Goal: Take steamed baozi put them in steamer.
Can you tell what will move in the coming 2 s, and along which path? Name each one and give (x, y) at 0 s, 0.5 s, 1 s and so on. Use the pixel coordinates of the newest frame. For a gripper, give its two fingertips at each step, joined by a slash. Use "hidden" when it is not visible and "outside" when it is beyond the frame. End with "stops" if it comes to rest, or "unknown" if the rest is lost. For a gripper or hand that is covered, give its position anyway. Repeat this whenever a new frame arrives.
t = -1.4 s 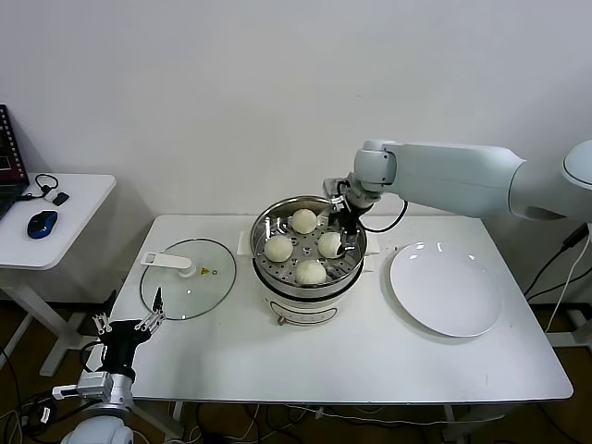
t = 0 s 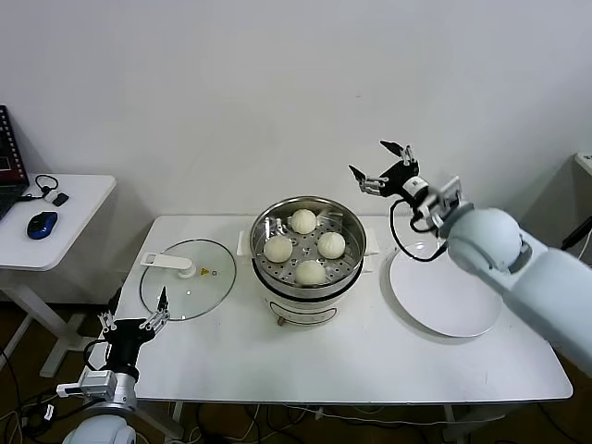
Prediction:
robot's right gripper: (381, 144)/(350, 169) (424, 181)/(385, 191) (427, 264)/(387, 267) (417, 311)/(377, 312) (415, 323)/(375, 324)

